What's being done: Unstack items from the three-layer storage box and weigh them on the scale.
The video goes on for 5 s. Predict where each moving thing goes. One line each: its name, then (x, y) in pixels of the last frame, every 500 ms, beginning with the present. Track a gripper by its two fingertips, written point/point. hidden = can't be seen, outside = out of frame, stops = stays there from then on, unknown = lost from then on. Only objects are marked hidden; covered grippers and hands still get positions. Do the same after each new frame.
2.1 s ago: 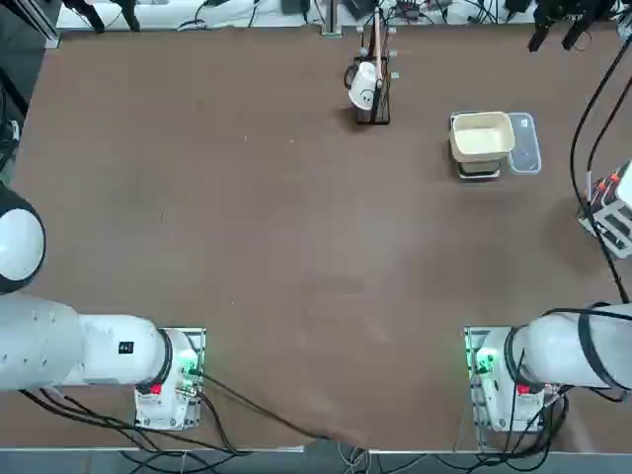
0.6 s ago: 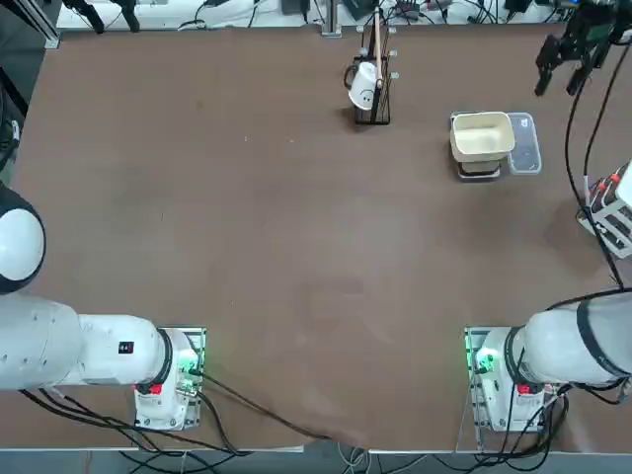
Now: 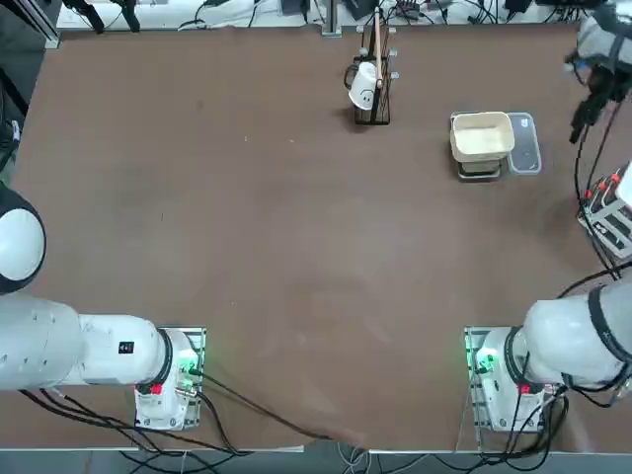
right gripper: (573, 141)/(578, 129) (602, 173)/(606, 168) (602, 178)/(606, 174) (602, 187)/(607, 181) (606, 188)/(610, 182) (606, 189)/(611, 183) (606, 189)/(611, 183) (607, 188)/(611, 183) (607, 185)/(611, 181) (607, 184)/(611, 180) (602, 180)/(605, 176)

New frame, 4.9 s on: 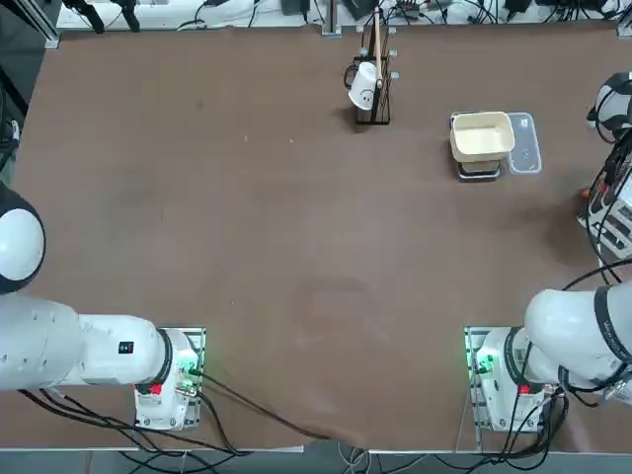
clear drawer with red knob: (630, 191) (612, 174) (607, 169) (602, 165) stops
brown ginger-like piece: hidden (619, 177) (614, 173) (610, 170) stops
right gripper: (606, 184)/(610, 180) (588, 169)/(591, 164) (583, 154)/(586, 149) (578, 140)/(582, 133) (580, 139)/(584, 132) (589, 151)/(593, 145) (597, 164)/(602, 158) (592, 167)/(598, 161) (591, 170)/(598, 162) (593, 173)/(602, 163) (595, 175)/(604, 163)

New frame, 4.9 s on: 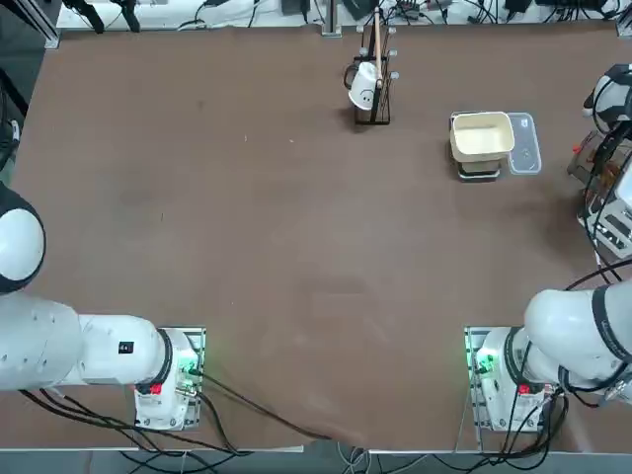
brown ginger-like piece: (607, 170) (607, 171) (609, 172) (606, 153) (588, 124) (542, 115) (500, 126) (485, 136) (473, 138) stops
right gripper: (594, 175)/(604, 163) (595, 175)/(603, 165) (600, 173)/(605, 165) (597, 155)/(603, 148) (580, 124)/(586, 117) (534, 113)/(542, 108) (494, 118)/(507, 116) (487, 120)/(506, 118) (497, 120)/(518, 116) (531, 130)/(544, 123) (564, 139)/(571, 129)

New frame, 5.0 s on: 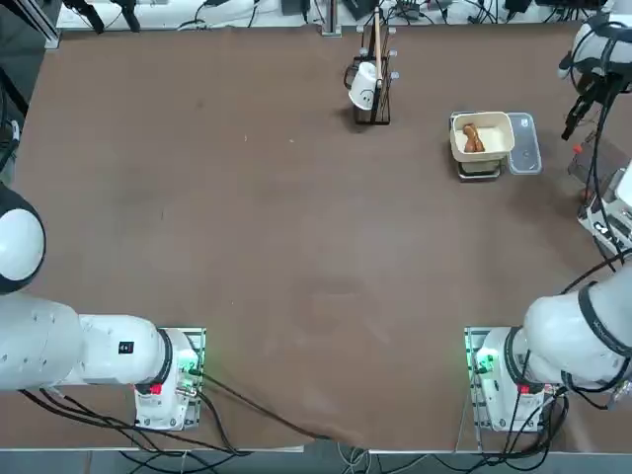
clear drawer with red knob: (599, 163) (611, 172) (622, 182) (630, 191) stops
right gripper: (564, 139)/(571, 129) (580, 153)/(586, 145) (595, 166)/(600, 160) (607, 177)/(611, 172) (607, 177)/(611, 172) (586, 159)/(591, 153) (581, 164)/(585, 157) (584, 173)/(588, 166) (587, 182)/(591, 175) (590, 192)/(594, 185) (591, 196)/(596, 189)

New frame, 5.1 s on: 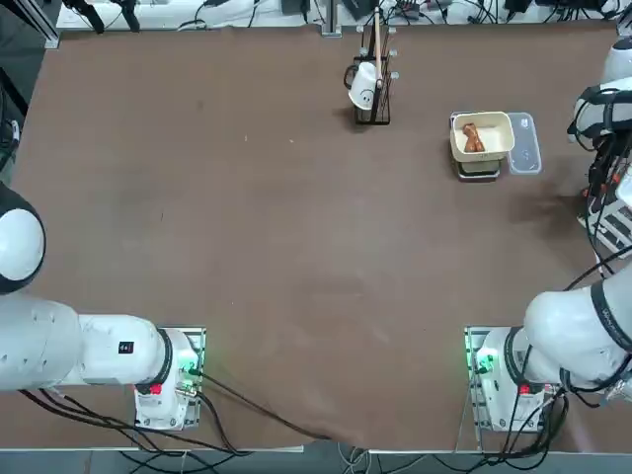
clear drawer with red knob: (620, 199) (620, 199) (620, 199) (619, 198) (607, 188) (595, 179) (589, 173) stops
right gripper: (591, 197)/(596, 190) (592, 196)/(596, 191) (594, 195)/(596, 191) (592, 194)/(595, 190) (581, 183)/(584, 179) (570, 172)/(573, 168) (563, 166)/(567, 162) (559, 165)/(564, 160) (553, 155)/(557, 147) (562, 151)/(567, 143) (583, 163)/(591, 155)

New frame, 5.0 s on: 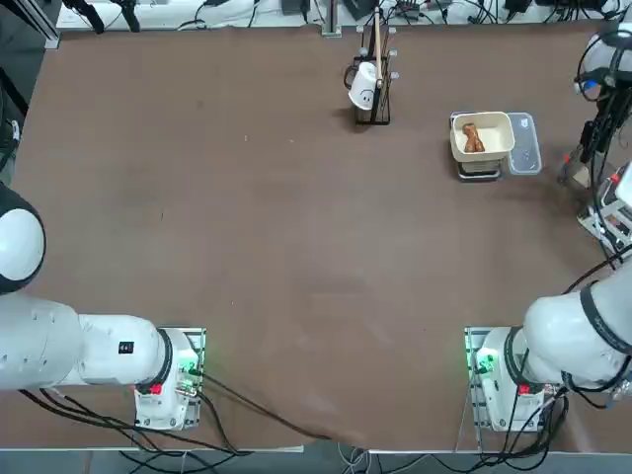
pale garlic bulb: (582, 176) (582, 176) (582, 176) (583, 177) (584, 178) (587, 179) (592, 177) (593, 166) (583, 137) (558, 116) (523, 113)
right gripper: (583, 163)/(591, 155) (578, 173)/(587, 164) (573, 178)/(585, 168) (572, 181)/(586, 169) (573, 182)/(588, 170) (577, 183)/(591, 171) (583, 178)/(595, 167) (583, 165)/(592, 158) (575, 134)/(583, 127) (549, 112)/(558, 106) (515, 108)/(526, 103)

